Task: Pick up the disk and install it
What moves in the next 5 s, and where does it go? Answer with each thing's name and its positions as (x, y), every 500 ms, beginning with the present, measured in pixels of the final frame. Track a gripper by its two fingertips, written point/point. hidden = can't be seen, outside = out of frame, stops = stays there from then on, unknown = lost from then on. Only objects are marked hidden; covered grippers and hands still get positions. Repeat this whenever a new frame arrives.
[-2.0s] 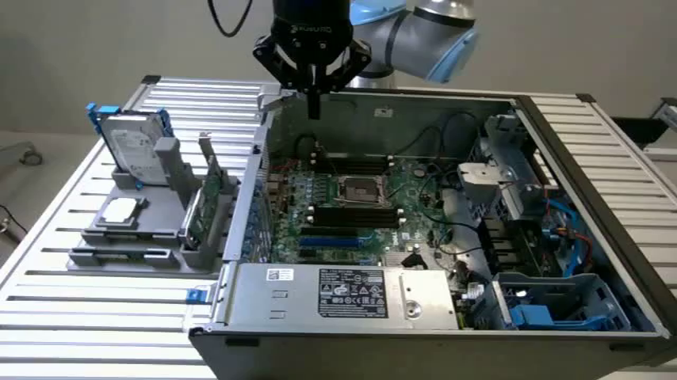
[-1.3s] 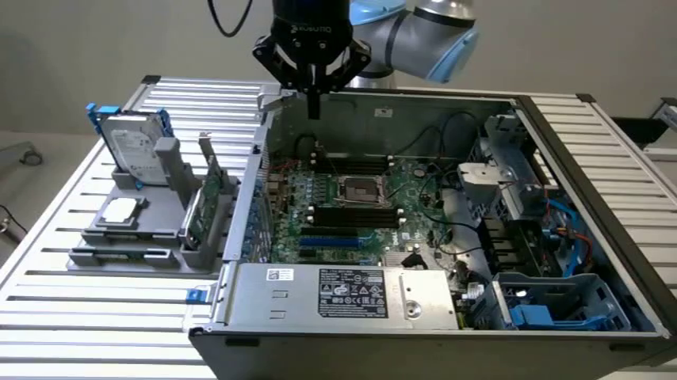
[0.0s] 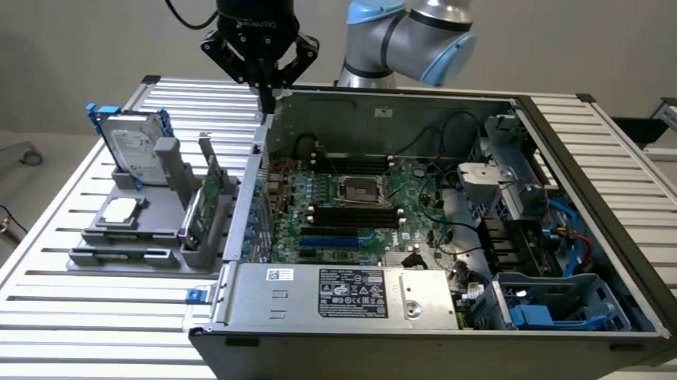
gripper: (272, 111)/(271, 111) (255, 109)/(254, 109) (238, 107)/(238, 107) (222, 105)/(221, 105) (206, 103)/(205, 103) (191, 100)/(190, 100) (176, 98)/(175, 98) (161, 96)/(161, 96) (148, 94)/(147, 94) (134, 92)/(134, 92) (124, 89)/(124, 89)

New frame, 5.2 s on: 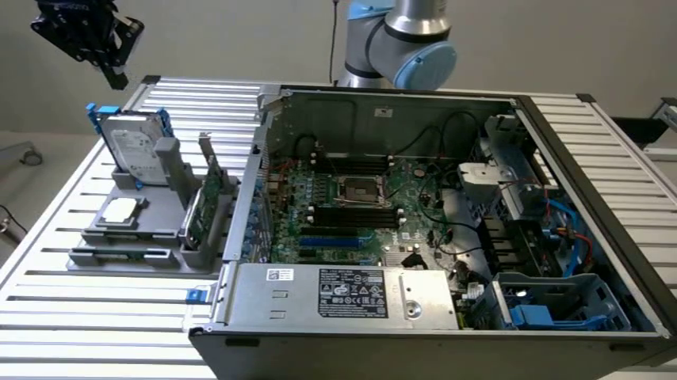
gripper: (122, 88)/(122, 88) (121, 84)/(121, 84) (118, 79)/(118, 79) (114, 78)/(113, 78) (114, 78)/(113, 78) (114, 78)/(113, 78) (112, 78)/(112, 78) (111, 80)/(111, 80) stops

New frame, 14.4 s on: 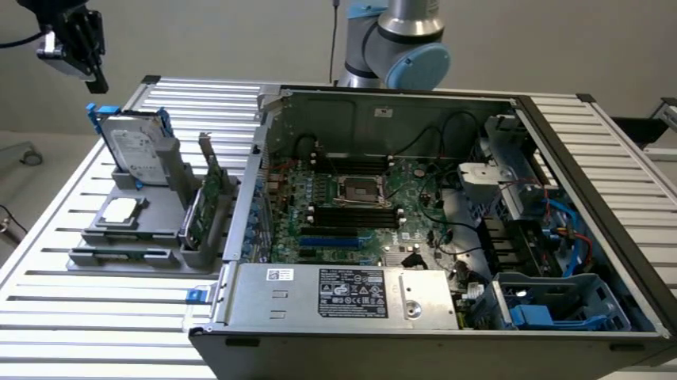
gripper: (101, 92)/(101, 93) (103, 89)/(98, 97) (105, 90)/(99, 100) (107, 93)/(100, 105) (109, 97)/(101, 111) (111, 101)/(103, 115) (111, 104)/(104, 118) (112, 107)/(105, 121) (114, 110)/(107, 124) (116, 114)/(109, 128) (118, 118)/(111, 133)

